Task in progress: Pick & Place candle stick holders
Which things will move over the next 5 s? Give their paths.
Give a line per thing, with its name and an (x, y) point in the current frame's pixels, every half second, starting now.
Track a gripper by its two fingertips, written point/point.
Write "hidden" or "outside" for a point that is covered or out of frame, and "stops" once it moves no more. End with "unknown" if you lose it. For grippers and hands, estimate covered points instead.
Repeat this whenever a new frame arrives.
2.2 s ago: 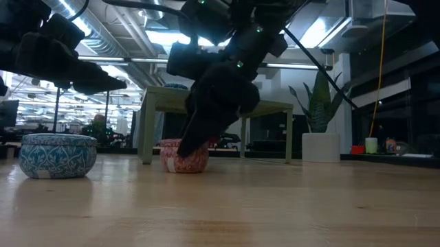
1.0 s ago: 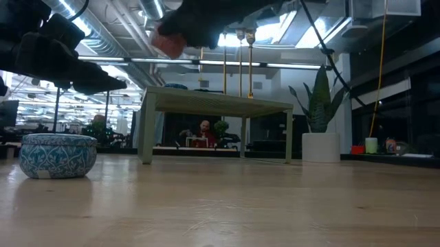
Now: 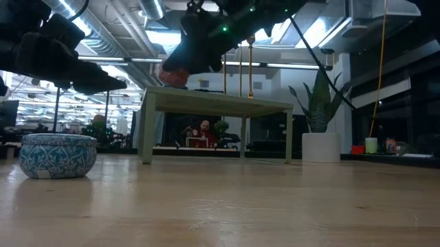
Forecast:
red patterned round tin: (173, 75) (173, 74) (170, 84) stops
robot's right gripper: (165, 51)/(176, 59) (164, 51)/(175, 59) (165, 53)/(179, 62) (152, 20)/(164, 31) outside/(148, 6) outside/(143, 0) (94, 8)/(120, 44) (60, 51)/(95, 78) (55, 50)/(94, 83) outside/(164, 20) outside/(278, 3)

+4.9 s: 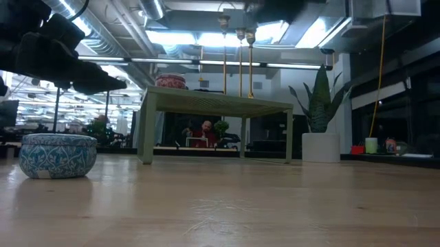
robot's left gripper: (124, 86)/(108, 80) (124, 86)/(108, 80) (124, 86)/(108, 80) (124, 86)/(108, 80) (124, 86)/(108, 80) (124, 86)/(108, 80) (124, 86)/(108, 80) (124, 86)/(108, 80) (124, 86)/(108, 80) (124, 86)/(108, 80) (121, 70)/(99, 27)
robot's right gripper: outside (382, 60)/(360, 91) (411, 81)/(359, 102) (388, 41)/(343, 72) (361, 35)/(330, 55) (362, 43)/(331, 60) (350, 60)/(329, 73) (339, 69)/(328, 82) stops

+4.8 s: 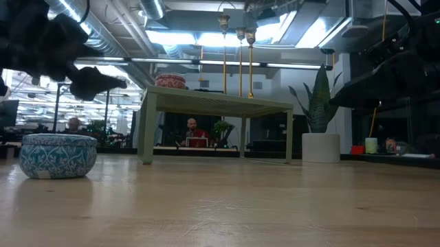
robot's left gripper: (123, 85)/(105, 62) (123, 72)/(109, 28) (125, 74)/(115, 35) (127, 69)/(110, 42) (134, 64)/(113, 43) (143, 28)/outside (149, 18)/outside (145, 14)/outside outside outside (98, 54)/(29, 7)

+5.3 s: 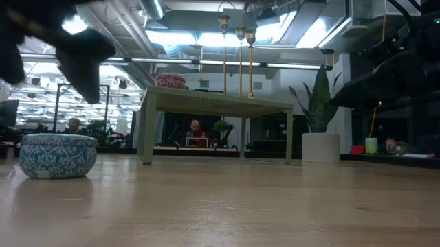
light blue patterned round tin: (58, 156) (58, 156) (58, 156) (54, 156) (61, 152) (108, 113) (146, 66) (145, 63) (146, 79) (151, 88) (160, 88)
dark blue patterned round tin: (175, 91) (175, 91) (175, 91) (175, 91) (175, 91) (175, 91) (175, 91) (175, 91) (175, 91) (179, 91) (188, 92)
robot's left gripper: (102, 96)/(36, 83) (101, 129)/(46, 138) (101, 133)/(43, 141) (86, 156)/(30, 169) (85, 156)/(45, 164) (122, 121)/(108, 116) (143, 76)/(148, 65) (139, 74)/(148, 67) (134, 94)/(143, 90) (142, 96)/(152, 92) (155, 90)/(165, 85)

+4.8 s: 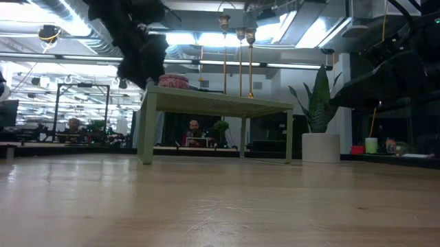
robot's left gripper: (150, 94)/(160, 89) (152, 96)/(162, 92) (152, 95)/(164, 91) (151, 75)/(162, 69) (135, 41)/(143, 26) (108, 31)/(110, 12) (121, 38)/(112, 7) (122, 44)/(100, 6) (120, 77)/(107, 49) (112, 91)/(92, 71) (107, 100)/(85, 82)

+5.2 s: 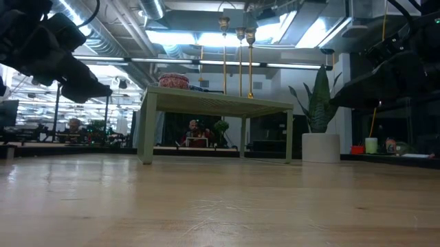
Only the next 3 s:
robot's left gripper: (110, 94)/(89, 76) (111, 103)/(94, 84) stops

